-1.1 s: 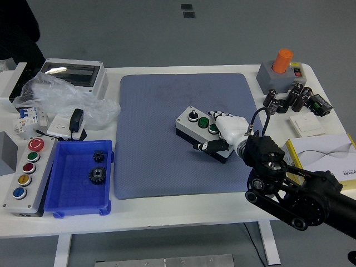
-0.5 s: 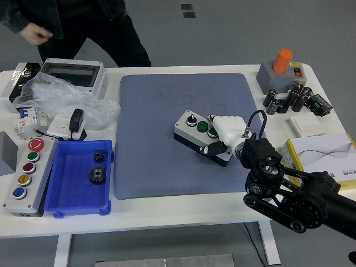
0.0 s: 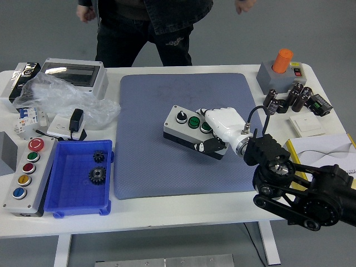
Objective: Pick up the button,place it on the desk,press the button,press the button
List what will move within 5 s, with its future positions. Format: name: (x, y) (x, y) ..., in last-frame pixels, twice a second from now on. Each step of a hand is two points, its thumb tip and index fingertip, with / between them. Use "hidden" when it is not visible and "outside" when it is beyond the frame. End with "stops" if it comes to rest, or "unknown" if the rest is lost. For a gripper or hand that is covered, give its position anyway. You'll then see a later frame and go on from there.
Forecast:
grey four-button control box: (196, 132) (184, 135) (187, 137) (193, 139) (196, 138) (199, 137) stops
white five-fingered robot hand: (193, 146)/(197, 111) (187, 151)/(175, 116) (191, 152)/(177, 119) (196, 154)/(184, 122) (199, 153)/(187, 120) (200, 152)/(189, 119) (202, 150)/(191, 118) (203, 150)/(194, 118) (200, 148)/(196, 115) (199, 133)/(199, 95) (211, 119)/(215, 74)
human hand on the left: (93, 17)/(88, 21) outside (51, 23)/(44, 31) (110, 26)/(105, 27) (79, 23)/(76, 29) (98, 34)/(92, 32) (87, 30)/(81, 27) (90, 31)/(85, 28) stops
human hand on the right: (239, 13)/(245, 11) (189, 48)/(192, 45) (186, 39)/(191, 39) (186, 44)/(192, 44) stops

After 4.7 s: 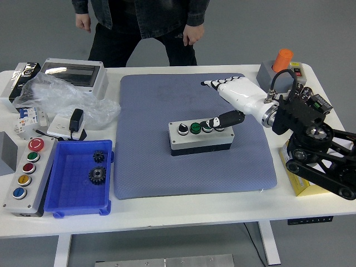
white five-fingered robot hand: (200, 124)/(201, 83) (219, 116)/(224, 68) (229, 131)/(217, 112) (228, 137)/(221, 122) (221, 134)/(211, 122) (219, 136)/(210, 123) (217, 124)/(207, 112) (212, 115)/(205, 96) (214, 97)/(218, 65) (230, 66)/(239, 38) (246, 47)/(248, 32)
human hand on the left: (90, 32)/(85, 29) (90, 32)/(85, 29) (90, 32)/(84, 29) (70, 27)/(66, 24) outside outside outside outside outside outside outside
human hand on the right: (185, 45)/(191, 45) (185, 45)/(191, 45) (185, 45)/(190, 45) (143, 52)/(149, 51) outside outside outside outside outside outside outside

